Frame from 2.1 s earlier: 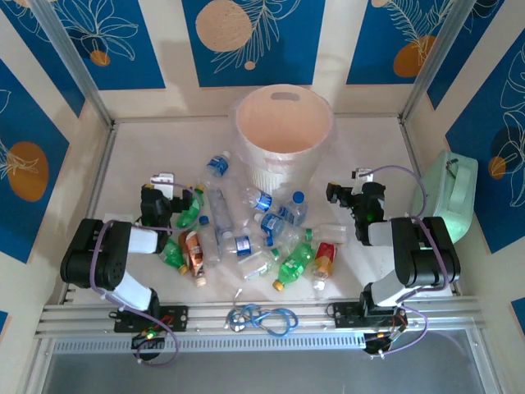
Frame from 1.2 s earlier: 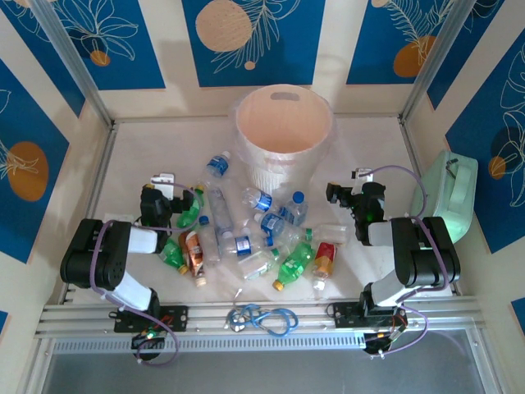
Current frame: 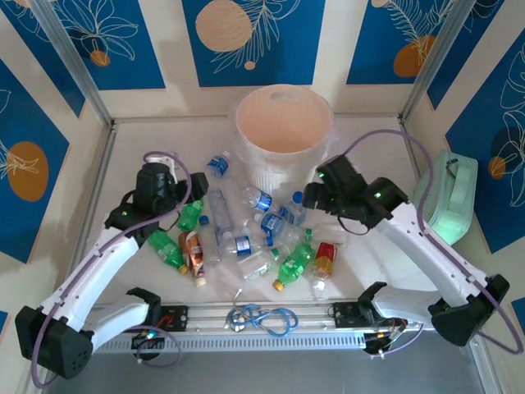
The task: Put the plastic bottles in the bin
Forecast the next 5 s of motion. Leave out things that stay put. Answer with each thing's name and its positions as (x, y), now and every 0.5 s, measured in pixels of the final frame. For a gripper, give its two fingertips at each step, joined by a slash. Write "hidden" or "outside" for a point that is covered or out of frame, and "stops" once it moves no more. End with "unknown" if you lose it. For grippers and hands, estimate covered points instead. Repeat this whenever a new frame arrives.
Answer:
clear bottle with blue cap: (294, 215) (294, 215) (293, 215) (293, 215) (293, 215) (288, 209) (278, 168) (283, 103) hidden hidden hidden
blue-label bottle with blue cap: (264, 202) (264, 202) (264, 201) (264, 201) (265, 200) (267, 201) (267, 203) (268, 204) (270, 209) (272, 214) (273, 214)
robot's left gripper: (179, 183)/(202, 178) (192, 195)/(214, 189) (193, 198)/(213, 190) (193, 199)/(213, 191) (193, 200)/(213, 192) (193, 201)/(213, 193) (193, 201)/(213, 193) (190, 203)/(210, 194) (185, 203)/(205, 193) (183, 195)/(205, 186) (194, 168)/(219, 166)
robot's right gripper: (314, 196)/(343, 202) (293, 203)/(315, 204) (288, 195)/(308, 194) (290, 198)/(308, 197) (294, 197)/(306, 196) (299, 199)/(309, 197) (285, 155)/(296, 152) (288, 96)/(298, 97) (273, 127)/(283, 127) (267, 123)/(294, 124) (288, 152)/(317, 147)

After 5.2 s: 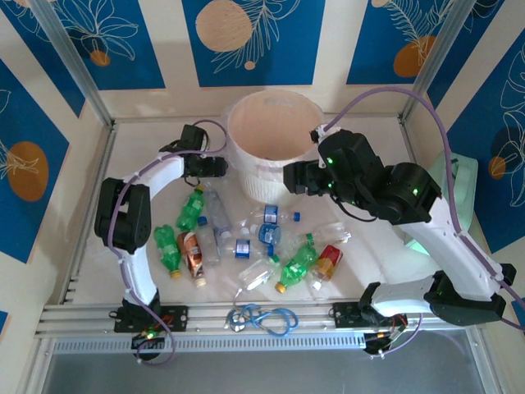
blue-label bottle with white cap: (214, 169) (212, 167) (207, 163) (198, 152) (219, 155) (240, 158) (248, 166) (249, 166) (257, 151) (265, 137) (272, 126)
robot's left gripper: (195, 171)/(219, 170) (198, 176)/(218, 176) (199, 175)/(214, 174) (179, 160)/(195, 157) (171, 141)/(187, 142) (234, 163)/(243, 173) (242, 170)/(250, 183) (243, 171)/(251, 183) (241, 170)/(250, 183) (225, 160)/(248, 178) (169, 183)/(199, 174)
robot's right gripper: (291, 169)/(320, 164) (287, 178)/(315, 174) (293, 177)/(319, 175) (302, 173)/(325, 173) (271, 161)/(292, 161) (263, 139)/(281, 142) (261, 142)/(274, 146) (262, 143)/(274, 146) (265, 145)/(271, 147) (282, 125)/(287, 128) (288, 107)/(294, 111)

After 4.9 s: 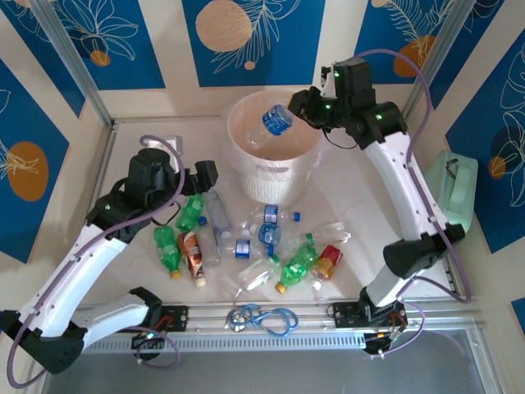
robot's left gripper: (180, 169)/(211, 165) (157, 213)/(185, 198) (158, 208)/(187, 194) (163, 203)/(190, 191) (192, 211)/(210, 199) (215, 197)/(229, 184) (219, 196)/(233, 183) (221, 195)/(235, 181) (217, 194)/(233, 182) (220, 192)/(236, 180) (222, 193)/(236, 182)
robot's right gripper: (291, 106)/(297, 110) (277, 117)/(291, 124) (276, 103)/(298, 109) (325, 193)/(349, 198) (325, 216)/(345, 222) (322, 217)/(340, 224) (319, 214)/(336, 221) stops

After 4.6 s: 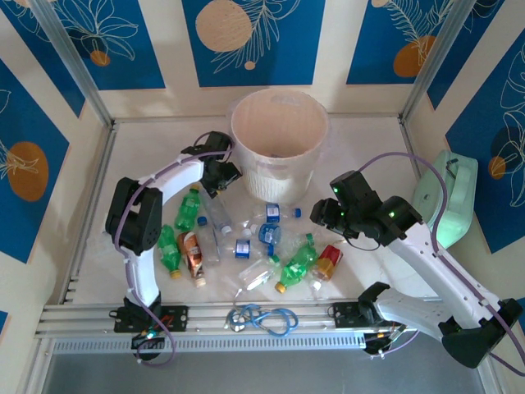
clear square bottle with white cap: (236, 207) (236, 207) (235, 208) (229, 203) (228, 189) (234, 169) (238, 160) (240, 161) (264, 130) (275, 111) (266, 114)
green bottle with yellow cap: (188, 210) (182, 212) (177, 215) (163, 219) (160, 220) (164, 218) (165, 217) (163, 218) (161, 219) stops
green bottle with yellow cap: (168, 250) (167, 251) (165, 252) (159, 255) (154, 258) stops
robot's left gripper: (220, 192)/(236, 180) (221, 193)/(236, 183) (219, 196)/(234, 188) (215, 195)/(228, 188) (202, 172)/(214, 163) (226, 145)/(232, 134) (231, 136)/(235, 126) (232, 138)/(236, 127) (210, 138)/(223, 122) (198, 151)/(216, 137) (191, 156)/(212, 143)
robot's right gripper: (317, 215)/(333, 221) (318, 214)/(334, 221) (319, 215)/(334, 221) (320, 211)/(336, 217) (270, 204)/(293, 201) (239, 177)/(266, 173) (232, 176)/(256, 172) (233, 177)/(251, 173) (250, 151)/(269, 149) (269, 110)/(287, 111) (260, 129)/(276, 125)

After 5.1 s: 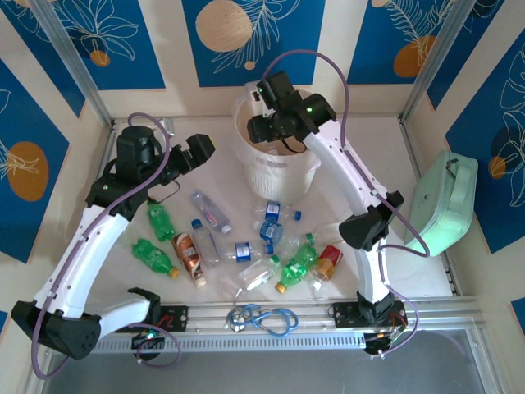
clear square bottle with white cap: (262, 117) (258, 124) (276, 127) (275, 142) (276, 154) (277, 159) (277, 159) (277, 159) (277, 159) (277, 159) hidden
green bottle with yellow cap: (160, 220) (159, 221) (161, 219) (161, 219) (161, 219) (161, 219) (161, 219) (162, 219) (164, 218) (165, 212) (180, 191)
robot's left gripper: (190, 158)/(212, 144) (188, 160)/(210, 146) (187, 161)/(210, 147) (182, 172)/(205, 157) (177, 178)/(201, 162) (148, 211)/(172, 193) (149, 219)/(170, 205) (152, 223)/(172, 211) (155, 225)/(173, 214) (156, 220)/(171, 211) (161, 200)/(174, 189)
robot's right gripper: (258, 132)/(274, 127) (250, 140)/(265, 135) (268, 137)/(284, 132) (277, 143)/(295, 139) (272, 128)/(299, 123) (288, 143)/(316, 141) (281, 186)/(305, 186) (273, 198)/(297, 198) (267, 199)/(290, 200) (266, 201)/(288, 201) (259, 200)/(281, 200)

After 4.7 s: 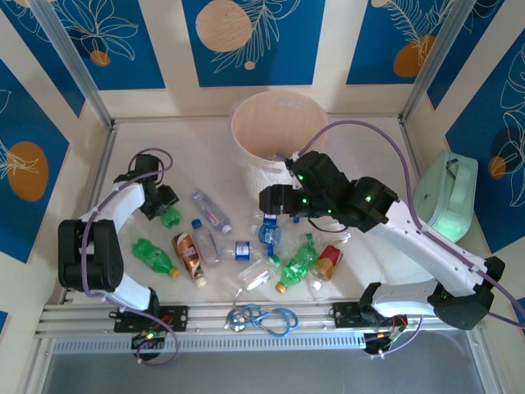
green bottle with yellow cap: (166, 209) (190, 180) (215, 151) (234, 134) (242, 136) (248, 131) (275, 118) (277, 143) (276, 153) (273, 153) (270, 153)
robot's left gripper: (157, 212)/(171, 203) (170, 183)/(179, 171) (222, 149)/(225, 136) (242, 137)/(241, 124) (250, 137)/(247, 125) (251, 146)/(249, 125) (207, 146)/(226, 132) (146, 214)/(175, 198) (140, 250)/(164, 231) (142, 258)/(161, 238) (149, 261)/(166, 244)
robot's right gripper: (264, 201)/(285, 201) (247, 200)/(270, 200) (223, 172)/(248, 176) (231, 158)/(252, 166) (238, 148)/(253, 158) (242, 150)/(253, 158) (276, 123)/(290, 129) (282, 127)/(303, 134) (271, 137)/(294, 141) (257, 178)/(281, 178) (262, 182)/(286, 183)

